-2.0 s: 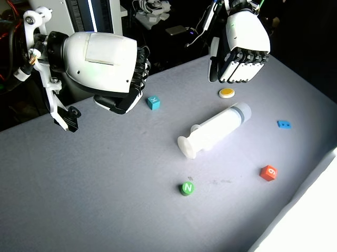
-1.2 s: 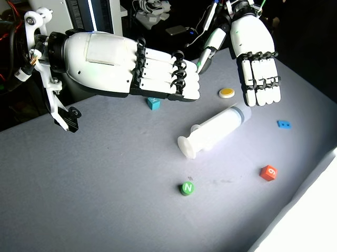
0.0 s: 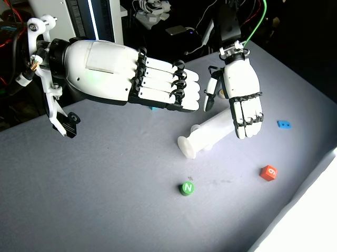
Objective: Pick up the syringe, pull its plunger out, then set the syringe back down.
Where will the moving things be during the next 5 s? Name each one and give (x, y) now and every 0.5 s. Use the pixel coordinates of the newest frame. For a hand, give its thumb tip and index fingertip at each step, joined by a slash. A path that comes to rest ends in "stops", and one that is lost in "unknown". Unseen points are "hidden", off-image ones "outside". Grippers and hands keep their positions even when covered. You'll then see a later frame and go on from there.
large white plastic syringe: (215, 130) (215, 130) (215, 130) (214, 130) (213, 129) (212, 125) (213, 115) (216, 109) (217, 108) stops
left robot hand: (150, 72)/(197, 77) (147, 77)/(194, 85) (147, 77)/(194, 86) (148, 77)/(195, 87) (152, 79)/(197, 92) (159, 78)/(205, 92) (175, 74)/(223, 89) (185, 78)/(234, 96) (181, 99)/(229, 120) (182, 111)/(230, 135) (184, 115)/(227, 138)
right robot hand: (206, 110)/(242, 138) (201, 115)/(232, 144) (202, 121)/(234, 148) (203, 122)/(231, 149) (202, 122)/(226, 142) (203, 116)/(222, 135) (205, 105)/(225, 129) (206, 101)/(228, 126) (205, 101)/(229, 125) stops

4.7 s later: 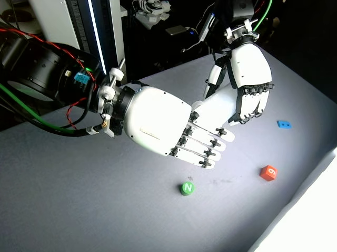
large white plastic syringe: (217, 107) (218, 107) (219, 106) (216, 108) (211, 108) (205, 112) (199, 115) (193, 119) (193, 120) (196, 123) (199, 126)
left robot hand: (183, 113)/(233, 139) (185, 116)/(224, 138) (186, 119)/(215, 137) (184, 120)/(206, 137) (180, 121)/(200, 139) (170, 125)/(189, 146) (159, 129)/(175, 154) (148, 133)/(162, 162) (147, 135)/(159, 166) (156, 119)/(176, 201) (161, 104)/(188, 218)

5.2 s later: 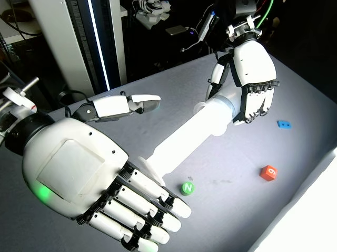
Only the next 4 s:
large white plastic syringe: (200, 126) (195, 129) (190, 132) (186, 134) (191, 138) stops
left robot hand: (160, 101)/(189, 214) (159, 103)/(188, 210) (158, 104)/(188, 205) (158, 104)/(188, 202) (158, 106)/(188, 202) (158, 106)/(188, 201) (156, 116)/(175, 189) (154, 128)/(158, 175) (151, 141)/(141, 160)
right robot hand: (207, 101)/(235, 124) (202, 106)/(227, 127) (197, 110)/(219, 130) (192, 114)/(212, 132) (186, 115)/(225, 142) (181, 113)/(227, 145) (187, 105)/(225, 128) (196, 95)/(223, 108) (205, 85)/(221, 87)

